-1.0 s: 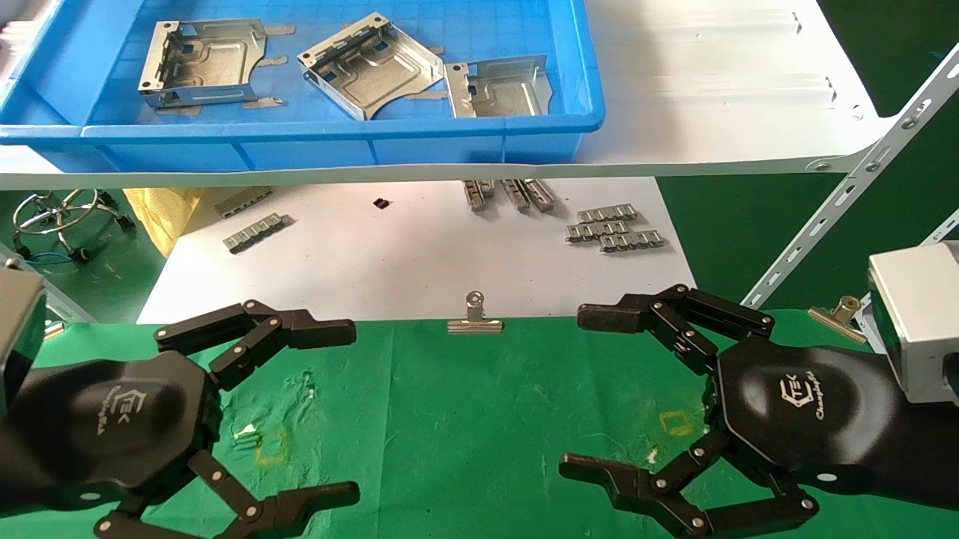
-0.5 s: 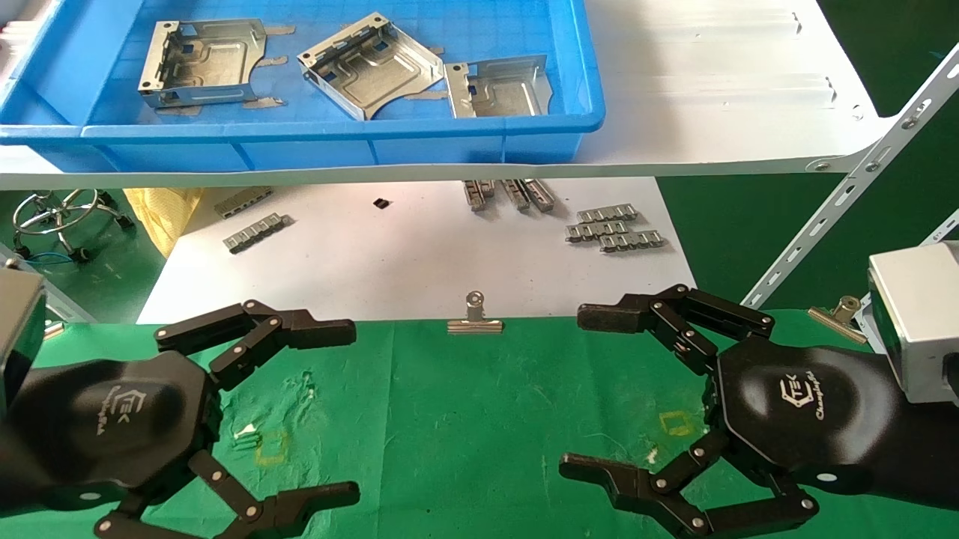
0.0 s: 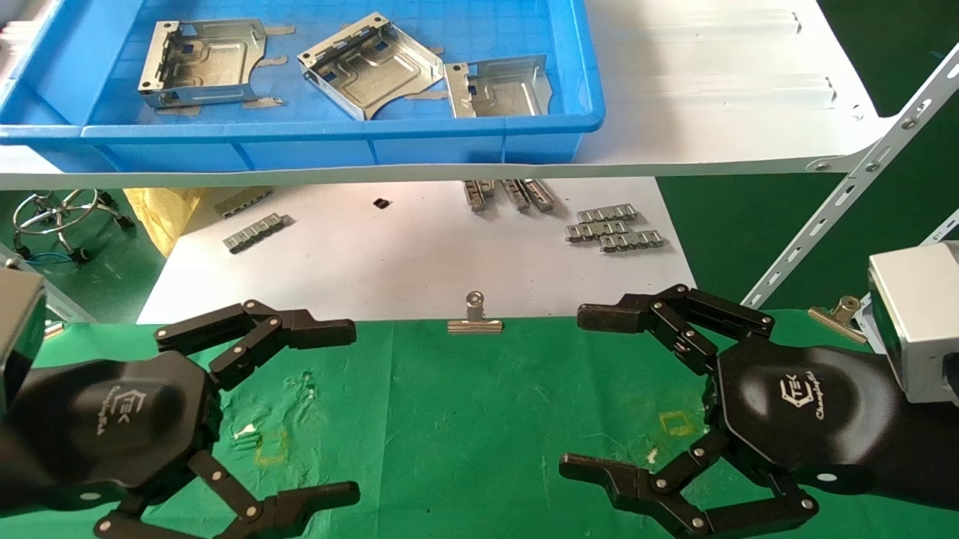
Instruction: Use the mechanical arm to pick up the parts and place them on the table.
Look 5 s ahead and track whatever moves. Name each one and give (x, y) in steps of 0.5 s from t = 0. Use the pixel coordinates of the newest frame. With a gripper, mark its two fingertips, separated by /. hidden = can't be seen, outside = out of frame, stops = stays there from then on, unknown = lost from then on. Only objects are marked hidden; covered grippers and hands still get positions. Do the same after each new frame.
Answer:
robot's left gripper: (322, 503)/(327, 369) (322, 504)/(327, 369) (322, 504)/(327, 369) (322, 504)/(327, 369) (322, 504)/(327, 369) (327, 474)/(329, 347) (368, 183)/(338, 108) (393, 46)/outside (387, 58)/(342, 15) (372, 59)/(338, 30) (358, 44)/(344, 32)
robot's right gripper: (522, 469)/(535, 327) (522, 469)/(535, 327) (522, 469)/(535, 327) (518, 462)/(531, 331) (507, 435)/(517, 349) (501, 404)/(505, 373) (502, 392)/(503, 384) stops

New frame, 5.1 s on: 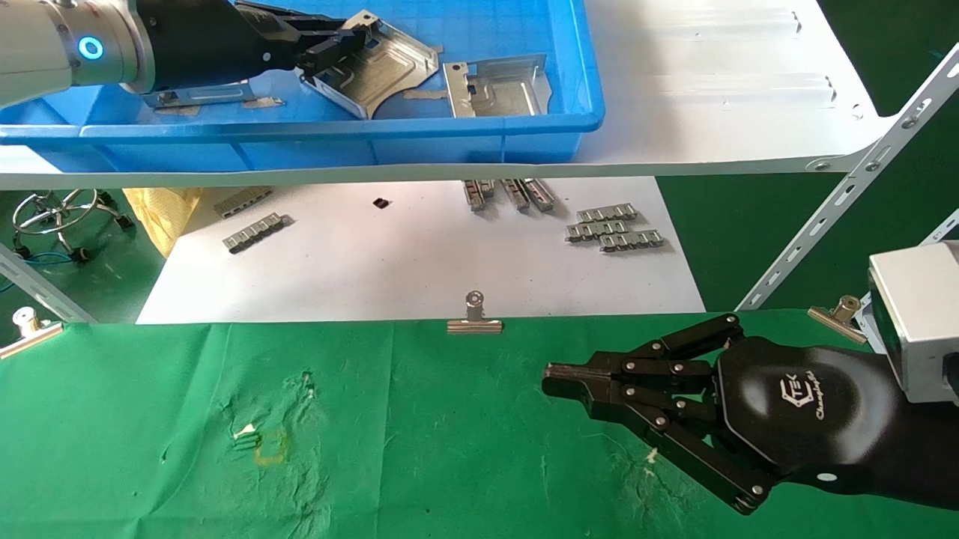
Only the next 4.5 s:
square silver metal bracket: (369, 64) (372, 6) (338, 152) (305, 297) (271, 443) (268, 446) (277, 443) stops
robot's left gripper: (357, 33)/(345, 23) outside (365, 80)/(361, 68) (315, 277)/(314, 264) (289, 409)/(291, 399) (286, 413)/(288, 401) (292, 384)/(290, 357) (293, 387)/(282, 334) (304, 387)/(291, 317) (314, 393)/(302, 311)
robot's right gripper: (502, 392)/(503, 385) (501, 399)/(504, 377) (504, 427)/(513, 355) (515, 456)/(528, 335) (522, 469)/(535, 327) stops

